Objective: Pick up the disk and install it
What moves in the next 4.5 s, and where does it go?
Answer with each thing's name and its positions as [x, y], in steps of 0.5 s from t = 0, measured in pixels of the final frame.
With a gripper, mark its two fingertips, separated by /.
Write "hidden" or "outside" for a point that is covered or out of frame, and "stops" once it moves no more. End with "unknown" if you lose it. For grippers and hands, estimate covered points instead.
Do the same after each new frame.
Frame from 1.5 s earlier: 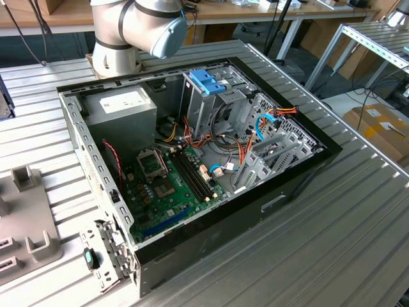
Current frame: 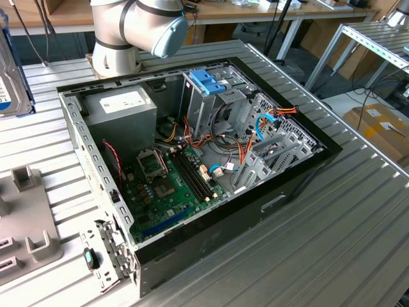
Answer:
hard disk in blue caddy: [10, 78] [13, 73] [15, 70] [17, 68] [19, 66] [20, 66] [21, 65] stops
gripper: outside outside outside outside outside outside outside/[0, 48] outside outside [6, 35]/[9, 45]

